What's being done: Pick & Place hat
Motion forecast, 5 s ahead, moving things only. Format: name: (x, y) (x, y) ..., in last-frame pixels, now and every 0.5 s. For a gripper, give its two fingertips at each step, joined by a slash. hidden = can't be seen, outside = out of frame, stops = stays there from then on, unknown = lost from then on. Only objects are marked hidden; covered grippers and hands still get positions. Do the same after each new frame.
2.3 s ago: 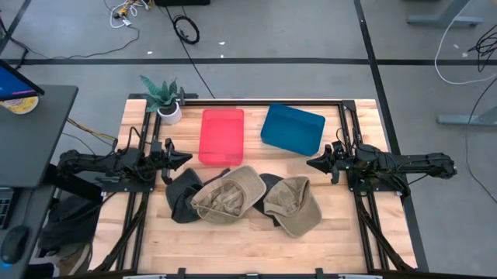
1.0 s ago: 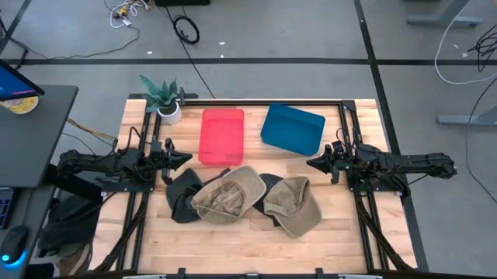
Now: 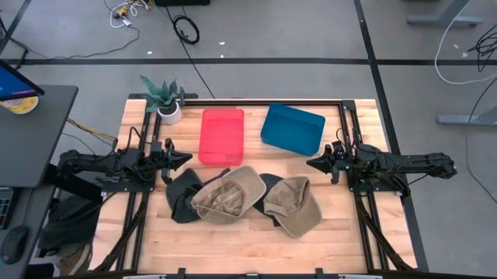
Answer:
tan baseball cap: (293, 205) (293, 205) (293, 205) (293, 205) (293, 205) (293, 205) (293, 205) (292, 206) (289, 199) (284, 161) (284, 138)
robot's left gripper: (193, 156)/(193, 156) (193, 156)/(193, 156) (183, 136)/(183, 136) (177, 132)/(177, 133) (171, 128)/(171, 128) (185, 129)/(185, 129) (189, 129)/(190, 129) (189, 130)/(189, 130) (189, 130)/(189, 130) (189, 129)/(189, 129) (190, 125)/(190, 125)
robot's right gripper: (307, 163)/(307, 163) (307, 163)/(307, 163) (307, 163)/(307, 163) (307, 157)/(307, 157) (327, 126)/(327, 126) (305, 138)/(306, 130) (310, 180)/(318, 173) (308, 202)/(315, 199) (308, 204)/(308, 204) (306, 171)/(306, 171) (306, 117)/(306, 117)

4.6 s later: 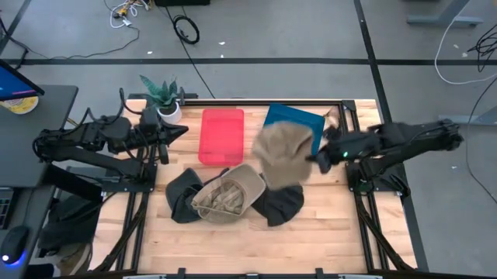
tan baseball cap: (283, 153) (284, 134) (284, 114) (275, 112) (259, 121) (242, 130) (235, 135) (234, 137) (231, 143) (224, 145) (213, 143)
robot's left gripper: (189, 128)/(189, 128) (190, 125)/(190, 125) (192, 126)/(192, 126) (192, 126)/(192, 126) (193, 122)/(193, 123) (205, 113)/(209, 120) (224, 115)/(227, 128) (228, 120)/(230, 127) (229, 131)/(229, 132) (207, 132)/(207, 132) (187, 123)/(187, 123)
robot's right gripper: (306, 156)/(307, 156) (303, 117)/(303, 116) (307, 110)/(307, 110) (299, 112)/(299, 111) (300, 107)/(300, 107) (277, 125)/(277, 125) (267, 128)/(267, 127) (263, 130)/(263, 129) (269, 135)/(272, 124) (283, 135)/(287, 118) (261, 150)/(259, 132)

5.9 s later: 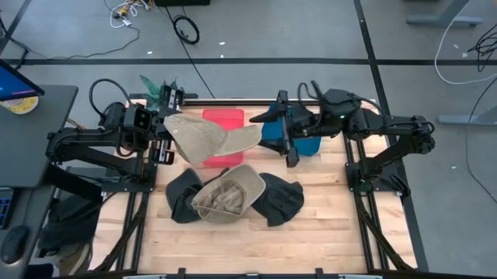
tan baseball cap: (208, 138) (208, 138) (210, 128) (233, 110) (260, 97) (284, 106) (288, 113) (289, 118) (289, 123) (289, 129) (289, 130)
robot's left gripper: (185, 119)/(185, 119) (185, 120)/(185, 120) (196, 103)/(196, 110) (193, 95)/(192, 114) (195, 97)/(194, 116) (201, 100)/(199, 119) (201, 105)/(198, 125) (201, 104)/(198, 124) (201, 101)/(199, 119) stops
robot's right gripper: (251, 140)/(249, 120) (240, 138)/(239, 125) (240, 127)/(240, 126) (263, 114)/(263, 114) (292, 99)/(293, 98) (312, 107)/(312, 107) (305, 120)/(305, 120) (308, 125)/(308, 125) (303, 122)/(303, 122) (303, 131)/(303, 130) (304, 131)/(303, 126)

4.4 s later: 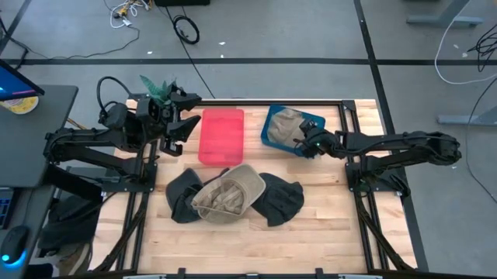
robot's left gripper: (201, 98)/(200, 116) (201, 97)/(200, 116) (201, 99)/(199, 117) (202, 100)/(201, 118) (219, 112)/(219, 129) (224, 140)/(224, 153) (198, 177)/(200, 185) (192, 195)/(199, 199) (197, 192)/(205, 195) (208, 194)/(208, 194) (220, 186)/(220, 186)
robot's right gripper: (303, 130)/(303, 130) (304, 131)/(303, 127) (312, 132)/(309, 120) (322, 130)/(324, 118) (289, 139)/(291, 138) (264, 166)/(268, 162) (253, 169)/(257, 165) (251, 167)/(255, 163) (251, 167)/(255, 163) (251, 167)/(255, 163) (250, 158)/(253, 153)

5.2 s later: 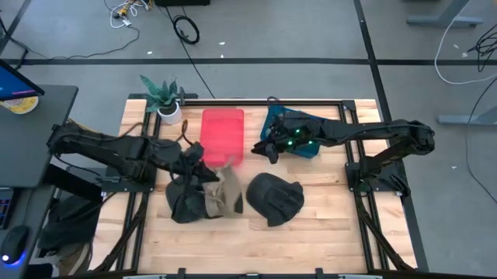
tan baseball cap: (222, 190) (221, 182) (219, 174) (224, 170) (229, 160) (238, 126) (253, 97) (247, 98) (239, 111) stops
robot's left gripper: (219, 178)/(219, 178) (206, 159)/(206, 159) (215, 161)/(215, 161) (217, 153)/(217, 153) (215, 141)/(215, 142) (207, 121)/(208, 126) (187, 99)/(189, 102) (185, 84)/(190, 84) (221, 106)/(230, 107) (224, 115)/(233, 115) (234, 108)/(237, 109)
robot's right gripper: (252, 151)/(255, 146) (255, 143)/(257, 140) (248, 148)/(250, 140) (242, 147)/(240, 139) (245, 152)/(244, 151) (259, 121)/(260, 121) (286, 95)/(286, 95) (273, 103)/(274, 102) (265, 112)/(265, 111) stops

